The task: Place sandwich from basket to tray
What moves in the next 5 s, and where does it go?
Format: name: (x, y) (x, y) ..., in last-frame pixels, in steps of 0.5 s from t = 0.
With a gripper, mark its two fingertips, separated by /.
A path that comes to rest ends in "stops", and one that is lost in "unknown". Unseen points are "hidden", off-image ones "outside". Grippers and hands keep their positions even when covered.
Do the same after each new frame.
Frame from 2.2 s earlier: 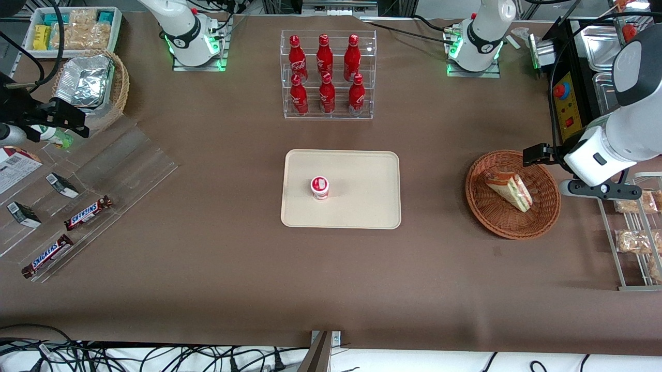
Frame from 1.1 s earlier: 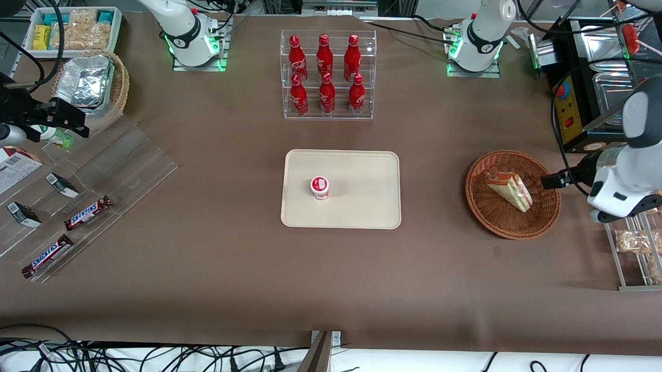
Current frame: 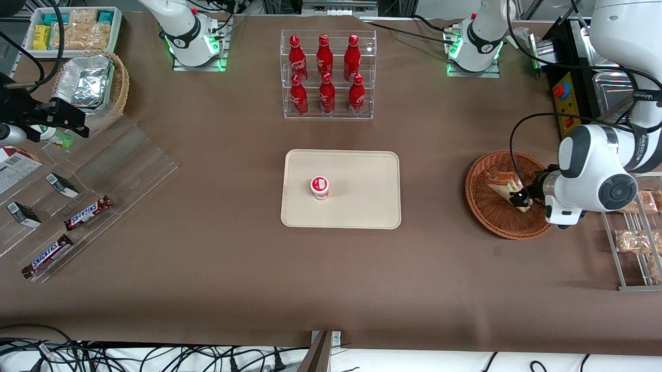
wrapped triangular sandwich: (510, 190) (510, 190) (510, 190) (509, 190) (500, 187) (490, 184) (474, 182) (441, 181) (409, 180) (391, 178) (387, 182)
gripper: (513, 194)/(536, 175) (507, 191)/(529, 172) (505, 189)/(521, 174) (506, 185)/(516, 176) (505, 184)/(513, 177) (498, 176)/(508, 170) (473, 172)/(485, 166) (427, 163)/(439, 160) (396, 162)/(407, 159) (378, 163)/(389, 160) (376, 167)/(387, 165)

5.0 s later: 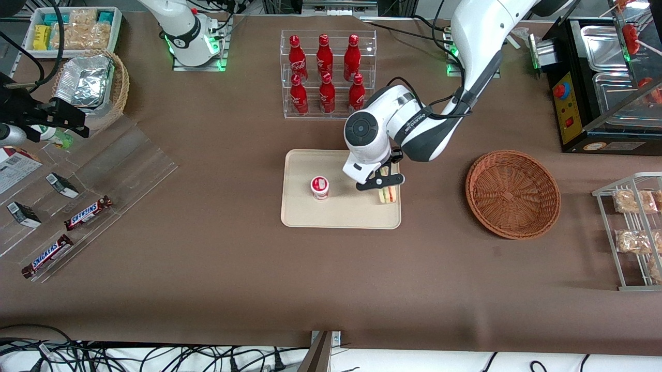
wrapped triangular sandwich: (387, 182) (386, 182) (382, 183) (378, 183) (375, 183) (372, 180) stops
gripper: (376, 167)/(387, 164) (376, 167)/(386, 165) (371, 167)/(382, 165) (370, 170)/(381, 168) (366, 170)/(377, 168) (363, 167)/(374, 166) (361, 168)/(376, 165) (355, 174)/(379, 170) (362, 183)/(390, 175) (394, 188)/(425, 179) (435, 183)/(471, 176)

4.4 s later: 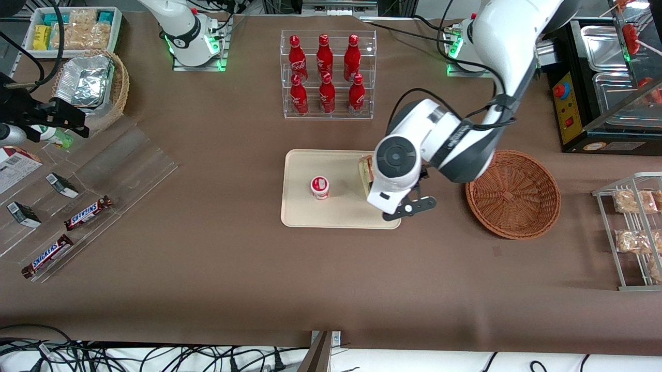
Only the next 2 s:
gripper: (384, 189)/(414, 180) (422, 185)/(456, 178) (462, 177)/(500, 172) (493, 163)/(533, 159) (523, 153)/(565, 153)

